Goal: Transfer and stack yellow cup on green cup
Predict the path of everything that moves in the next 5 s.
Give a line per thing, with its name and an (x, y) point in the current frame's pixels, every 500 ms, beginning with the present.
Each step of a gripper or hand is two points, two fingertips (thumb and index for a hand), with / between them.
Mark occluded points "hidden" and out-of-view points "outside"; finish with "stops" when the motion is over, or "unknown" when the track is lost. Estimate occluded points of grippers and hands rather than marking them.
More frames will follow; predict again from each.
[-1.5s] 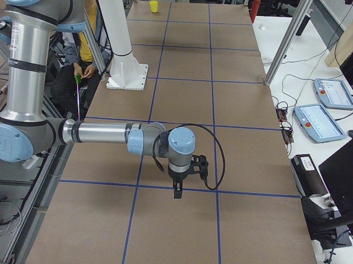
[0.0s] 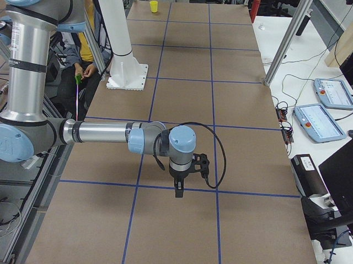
hand on the right: (85, 73)/(84, 76) (87, 72)/(86, 76) (89, 72)/(89, 76) (89, 71)/(90, 76) (88, 71)/(89, 75) (87, 70)/(88, 75) (87, 74)/(88, 80) (87, 77)/(88, 84) stops
far right hand: outside outside outside outside outside outside outside (344, 6)/(342, 6) (340, 7)/(339, 11) (336, 9)/(336, 15) (334, 10)/(335, 16)
robot's left gripper: outside outside outside outside outside outside outside outside (169, 1)/(177, 1) (163, 4)/(170, 3) (159, 6)/(165, 4)
robot's right gripper: (178, 174)/(178, 194) (178, 174)/(178, 194) (177, 175)/(178, 194) (177, 175)/(178, 195) (176, 175)/(177, 195) (176, 176)/(176, 195) (174, 178)/(174, 198) (175, 180)/(174, 200) (176, 180)/(176, 200) (178, 179)/(179, 199) (179, 178)/(180, 198)

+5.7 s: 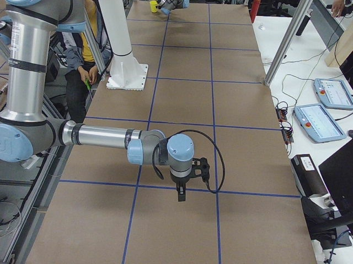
far right hand: (332, 10)/(334, 16) (331, 10)/(333, 17) (330, 10)/(332, 17) (330, 10)/(332, 17) (330, 10)/(332, 17) (331, 10)/(332, 16) (331, 9)/(332, 15) (332, 8)/(333, 14) (332, 6)/(333, 11) (333, 4)/(333, 9) (336, 3)/(336, 7)
robot's left gripper: (155, 7)/(160, 4) (153, 8)/(157, 5) (151, 8)/(155, 5) (150, 8)/(153, 5) (150, 8)/(153, 5) (150, 8)/(152, 6) (150, 8)/(152, 6) (149, 6)/(151, 4) outside outside outside
robot's right gripper: (180, 177)/(182, 197) (180, 177)/(182, 197) (181, 176)/(182, 196) (181, 176)/(183, 196) (181, 176)/(183, 196) (181, 176)/(183, 196) (181, 176)/(183, 196) (181, 176)/(182, 196) (180, 175)/(182, 195) (183, 173)/(185, 193) (191, 168)/(195, 187)

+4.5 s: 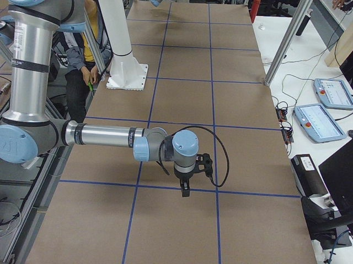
robot's left gripper: outside outside outside outside outside outside outside outside outside/(205, 1) (205, 13)/(196, 15) (201, 25)/(192, 26)
robot's right gripper: (182, 174)/(185, 193) (190, 169)/(194, 187) (199, 162)/(204, 181) (206, 156)/(212, 173) (207, 154)/(214, 171) (207, 153)/(214, 171) (207, 151)/(214, 169) (210, 144)/(218, 161) (217, 119)/(226, 136) (216, 82)/(222, 97) (207, 55)/(210, 68)

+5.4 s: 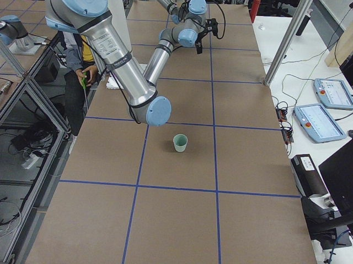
yellow cup: hidden hidden (190, 43) (189, 43) (188, 43) (188, 42) (188, 42) (188, 43) (188, 45) (189, 47) (198, 57)
hand on the left: (85, 76)/(83, 79) (84, 74)/(81, 77) (82, 71)/(78, 75) stops
hand on the right: (84, 71)/(87, 81) (82, 69)/(83, 80) (81, 67)/(79, 79) stops
robot's left gripper: (200, 32)/(191, 34) (197, 41)/(188, 43) (195, 46)/(186, 48) (194, 46)/(185, 48) (193, 46)/(184, 48) (193, 45)/(183, 47) (192, 44)/(183, 47) (192, 44)/(183, 46) (192, 44)/(179, 46) stops
robot's right gripper: (197, 41)/(199, 54) (189, 34)/(191, 46) (189, 34)/(190, 45) (189, 34)/(191, 46) (189, 36)/(190, 47) (187, 38)/(189, 50) (187, 40)/(188, 50) (187, 44)/(188, 46) (187, 46)/(188, 46) (188, 51)/(188, 51) (195, 58)/(195, 58)

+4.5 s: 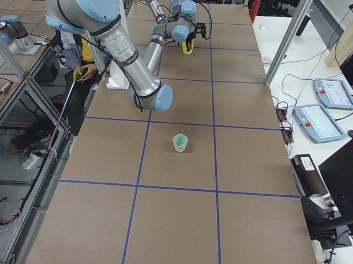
yellow cup: (188, 46) (197, 56) (206, 67) (211, 75) (210, 84) (205, 98) (200, 112) (194, 120) (187, 128) (183, 134) (182, 137)
robot's left gripper: (192, 44)/(179, 47) (192, 45)/(179, 47) (198, 42)/(187, 47) (209, 38)/(199, 44) (215, 23)/(207, 29) (214, 4)/(207, 10) outside outside outside stops
robot's right gripper: (188, 51)/(188, 51) (195, 57)/(195, 58) (207, 70)/(207, 71) (213, 80)/(213, 81) (213, 87)/(213, 88) (211, 99)/(211, 99) (203, 116)/(203, 116) (191, 133)/(191, 133) (186, 139)/(186, 140) (185, 139)/(185, 140) (181, 143)/(181, 143)

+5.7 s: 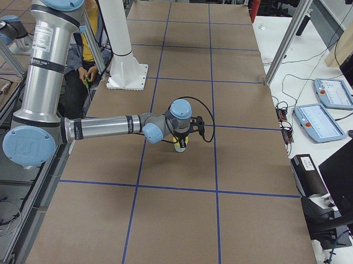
hand on the left: (87, 78)/(85, 81) (87, 77)/(84, 81) (87, 77)/(84, 80) (86, 77)/(83, 81) (86, 77)/(83, 81) (88, 75)/(85, 80) (89, 75)/(86, 79) (88, 74)/(85, 79) (87, 73)/(84, 78) (83, 74)/(80, 79) (79, 75)/(76, 80)
robot's right gripper: (181, 138)/(182, 145) (184, 136)/(186, 152) (186, 152)/(188, 169) (192, 160)/(193, 179) (189, 167)/(190, 186) stops

